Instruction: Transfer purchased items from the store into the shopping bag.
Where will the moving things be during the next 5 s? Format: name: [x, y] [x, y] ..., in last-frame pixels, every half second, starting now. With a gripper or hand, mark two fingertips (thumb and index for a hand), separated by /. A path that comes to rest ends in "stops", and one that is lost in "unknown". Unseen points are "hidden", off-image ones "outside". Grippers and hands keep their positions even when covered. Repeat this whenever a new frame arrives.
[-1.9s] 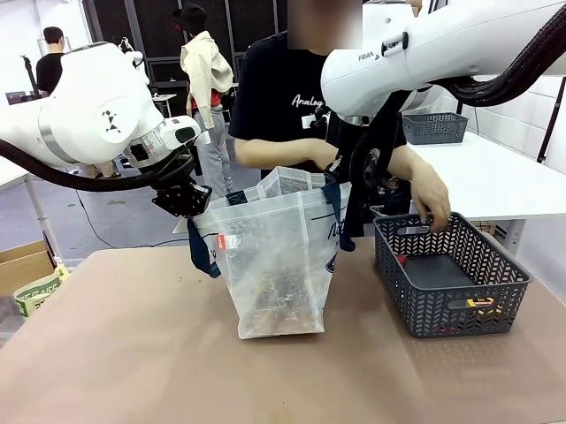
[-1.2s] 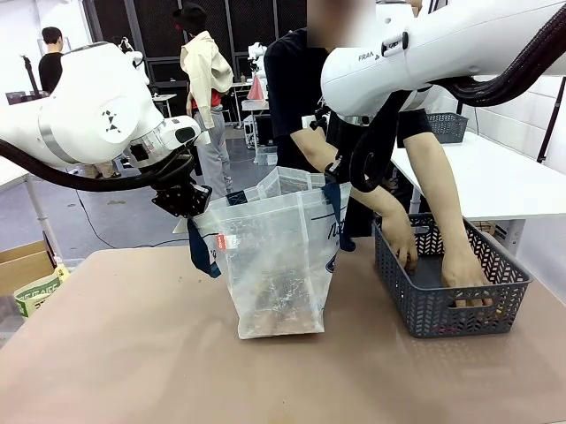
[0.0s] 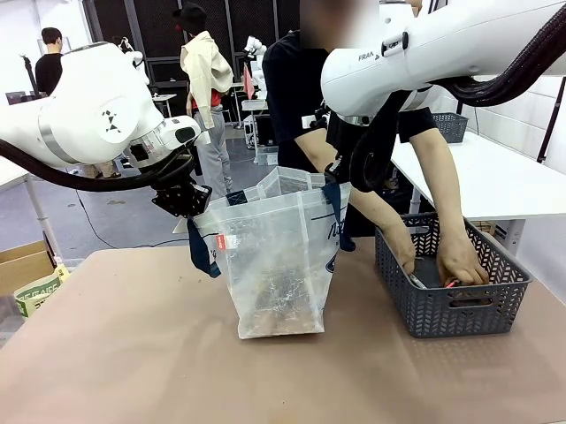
yellow tape measure: [468, 284] [461, 226] [459, 171] [415, 148] [335, 151] [269, 163] [274, 187] hidden hidden hidden hidden
black pen with pink cap: [460, 281] [478, 210] [489, 152] [437, 125] [337, 128] [257, 150] [273, 195] hidden hidden hidden hidden
slim red and silver tool: [413, 279] [425, 264] [426, 234] [352, 182] [276, 146] [241, 133] [251, 156] [264, 216] [269, 318] [264, 316] [264, 316]
hand on the left: [413, 268]/[409, 277] [421, 259]/[418, 269] [419, 232]/[418, 242] [348, 181]/[348, 190] [279, 143]/[281, 154] [249, 130]/[251, 141] [260, 151]/[258, 166] [275, 179]/[265, 194] [279, 173]/[268, 185] outside outside
hand on the right: [443, 279]/[463, 286] [446, 214]/[469, 222] [446, 157]/[471, 168] [412, 137]/[421, 155] [335, 140]/[336, 159] [261, 153]/[271, 166] [265, 176]/[281, 188] [277, 139]/[282, 156] [321, 156]/[318, 175] [384, 222]/[388, 232] [388, 223]/[393, 233]

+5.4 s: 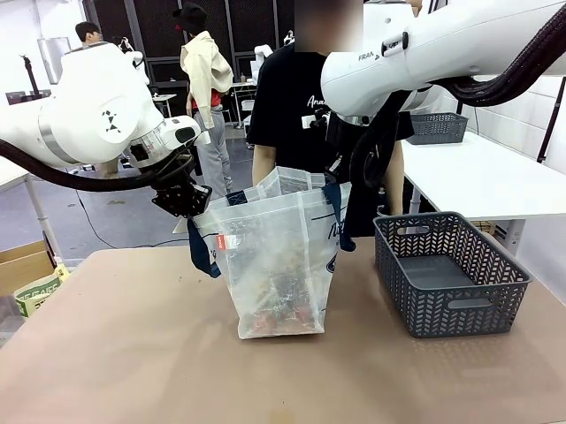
translucent shopping bag with navy handles: [272, 253] [272, 253] [272, 253] [272, 253] [274, 254] [277, 255] [279, 256] [282, 258] [286, 261] [287, 264] [288, 266]
dark gray perforated basket: [451, 275] [451, 275] [451, 262] [451, 231] [462, 198] [473, 164] [496, 154] [510, 162] stops
hand on the left: outside outside outside outside outside [447, 157]/[458, 164] [468, 158]/[478, 166] [486, 163]/[495, 171] [450, 177]/[456, 185] [393, 219]/[391, 227] [376, 240]/[370, 249]
hand on the right: [392, 224]/[396, 234] [405, 216]/[402, 231] [413, 203]/[411, 223] [408, 185]/[411, 201] [416, 167]/[420, 180] [425, 148]/[429, 159] [449, 152]/[453, 161] [464, 165]/[470, 170] [430, 164]/[431, 170] outside outside
robot's left gripper: [203, 228]/[202, 228] [203, 228]/[202, 228] [203, 228]/[202, 228] [203, 228]/[202, 228] [214, 223]/[214, 223] [232, 217]/[231, 217] [234, 215]/[234, 215] [253, 219]/[252, 219] [269, 218]/[268, 218] [270, 218]/[270, 218] [274, 216]/[273, 216]
robot's right gripper: [343, 199]/[342, 199] [343, 199]/[342, 199] [343, 199]/[342, 199] [343, 199]/[342, 199] [339, 199]/[338, 199] [320, 200]/[319, 200] [316, 200]/[316, 200] [309, 201]/[308, 201] [299, 203]/[299, 203] [294, 202]/[294, 202] [287, 205]/[286, 205]

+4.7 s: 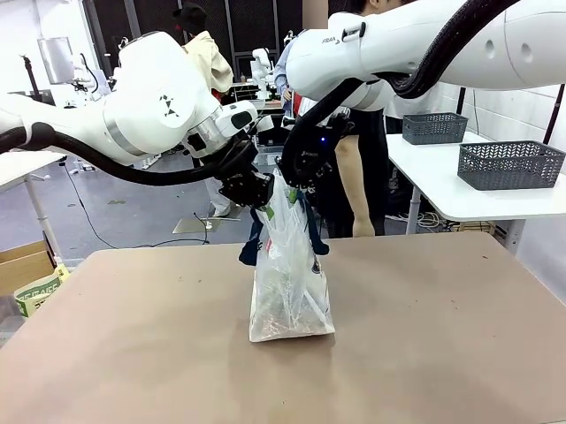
dark gray perforated basket: [435, 128] [435, 128] [435, 128] [435, 128] [439, 140] [469, 147] [478, 148] stops
hand on the left: [371, 242]/[366, 250] [378, 239]/[373, 249] [381, 238]/[376, 247] [381, 236]/[376, 245] [375, 234]/[371, 243] [372, 234]/[368, 243] [371, 234]/[367, 242] [371, 233]/[366, 242] [372, 233]/[367, 242] [371, 233]/[366, 242] [359, 234]/[354, 243]
hand on the right: outside outside outside [417, 121]/[419, 127] [427, 131]/[429, 140] [456, 137]/[455, 147] [464, 138]/[462, 148] [464, 138]/[463, 148] outside outside outside
robot's left gripper: [271, 218]/[270, 218] [275, 214]/[275, 214] [278, 213]/[276, 213] [288, 207]/[273, 207] [295, 205]/[269, 204] [294, 208]/[265, 207] [299, 201]/[270, 202] [304, 191]/[273, 196] [310, 192]/[277, 204] [307, 203]/[274, 212] [303, 208]/[275, 215]
robot's right gripper: [293, 203]/[292, 203] [284, 205]/[284, 205] [282, 205]/[281, 205] [282, 206]/[282, 206] stops

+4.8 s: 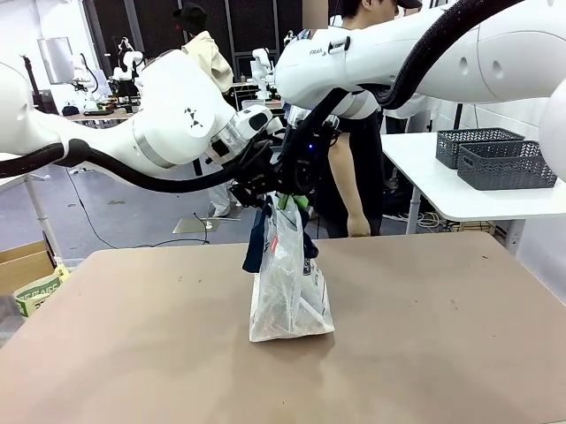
hand on the left: [369, 234]/[363, 243] [345, 235]/[339, 242] [318, 215]/[322, 226] [315, 212]/[320, 223] [315, 212]/[319, 223] [316, 212]/[320, 223] [317, 213]/[322, 223] [317, 213]/[321, 223] [315, 213]/[319, 223] stops
robot's left gripper: [306, 206]/[274, 215] [298, 210]/[279, 215] [284, 214]/[281, 215] stops
robot's right gripper: [282, 209]/[282, 209] [282, 210]/[282, 210] [282, 212]/[281, 212] [280, 212]/[279, 212] [279, 209]/[278, 209] [291, 200]/[275, 193] [314, 186]/[283, 173] [356, 197]/[325, 193] [407, 184]/[387, 194] [446, 171]/[431, 179] [441, 171]/[426, 179]

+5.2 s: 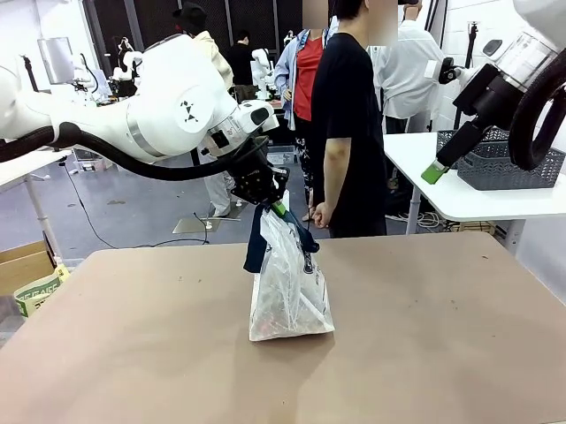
translucent shopping bag with navy handles: [288, 273] [284, 271] [280, 270] [279, 269] [278, 269] [247, 269] [191, 249] [139, 245] [134, 249] [140, 253] [106, 239]
robot's left gripper: [283, 214]/[281, 214] [279, 215]/[278, 215] [273, 217]/[272, 217] [271, 219]/[270, 219] [271, 219]/[270, 219] [247, 207]/[246, 207] [187, 179]/[186, 179] [133, 172]/[131, 172] [118, 178]/[116, 178] [122, 183]/[120, 183] [98, 172]/[96, 172]

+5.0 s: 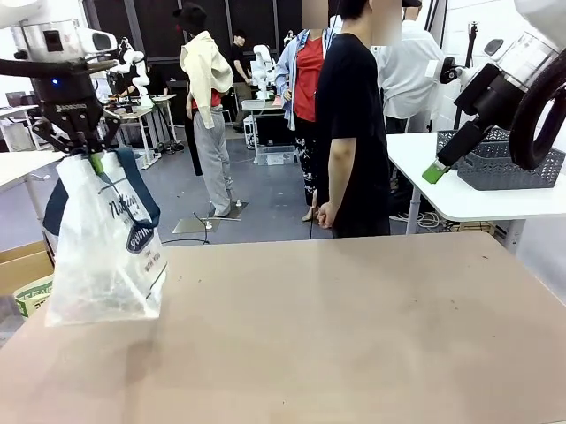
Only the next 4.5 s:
translucent shopping bag with navy handles: [106, 239] [69, 227] [54, 225] [73, 228] [75, 230] [73, 242] [74, 253] [75, 257] [74, 257] [71, 262]
robot's left gripper: [98, 172]/[96, 172] [59, 161]/[57, 161] [47, 167]/[45, 167] [53, 173]/[52, 173] [59, 176]/[57, 176] [58, 190]/[56, 190] [63, 206]/[62, 206] [63, 211]/[62, 211] [63, 211]/[61, 211] [71, 210]/[54, 210]

